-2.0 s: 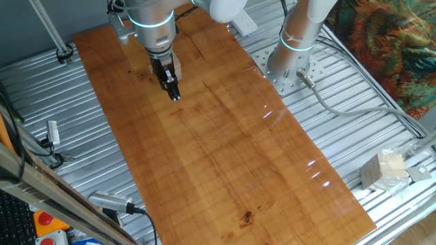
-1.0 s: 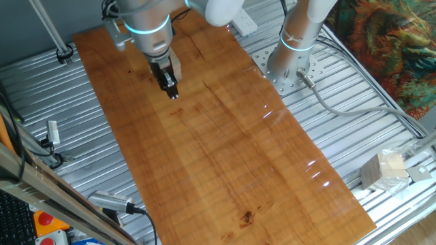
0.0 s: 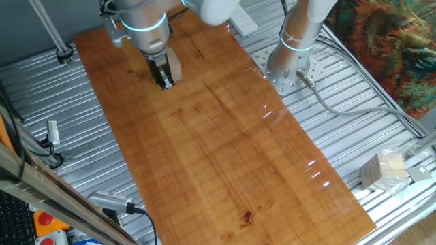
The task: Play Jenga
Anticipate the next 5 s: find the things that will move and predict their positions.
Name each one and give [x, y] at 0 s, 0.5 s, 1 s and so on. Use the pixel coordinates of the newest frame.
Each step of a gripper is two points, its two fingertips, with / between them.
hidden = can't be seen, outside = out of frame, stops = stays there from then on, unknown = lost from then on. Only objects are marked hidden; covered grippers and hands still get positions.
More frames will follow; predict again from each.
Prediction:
robot gripper: [168, 88]/[164, 82] [157, 78]/[153, 72] [152, 73]/[149, 67] [147, 68]/[145, 63] [147, 67]/[145, 62] [149, 67]/[146, 62] [151, 68]/[149, 63] [153, 70]/[151, 64] [155, 70]/[153, 65] stops

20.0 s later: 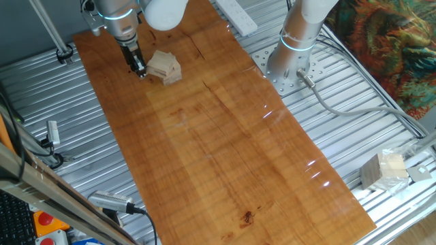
wooden Jenga block: [147, 72] [146, 72] [145, 73] [142, 73] [139, 76] [136, 79] [132, 83] [133, 90] [136, 103] [142, 111] [144, 114]
robot gripper: [142, 78]/[140, 73] [142, 78]/[140, 73] [140, 78]/[138, 73] [138, 79]/[136, 74] [134, 81]/[132, 77] [131, 86]/[129, 81] [127, 90]/[125, 85] [127, 97]/[125, 93] [130, 111]/[128, 106] [135, 120]/[134, 114] [136, 123]/[135, 118]

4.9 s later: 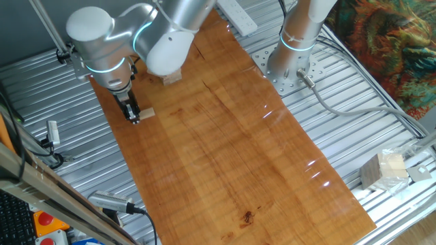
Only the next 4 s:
wooden Jenga block: [144, 114] [145, 114] [146, 115] [148, 117] [150, 121] stops
robot gripper: [136, 123]/[135, 118] [137, 123]/[136, 117] [139, 123]/[138, 118] [141, 124]/[139, 119] [143, 127]/[141, 122] [150, 118]/[148, 113] [158, 107]/[156, 101] [161, 100]/[159, 94] [161, 100]/[159, 94]

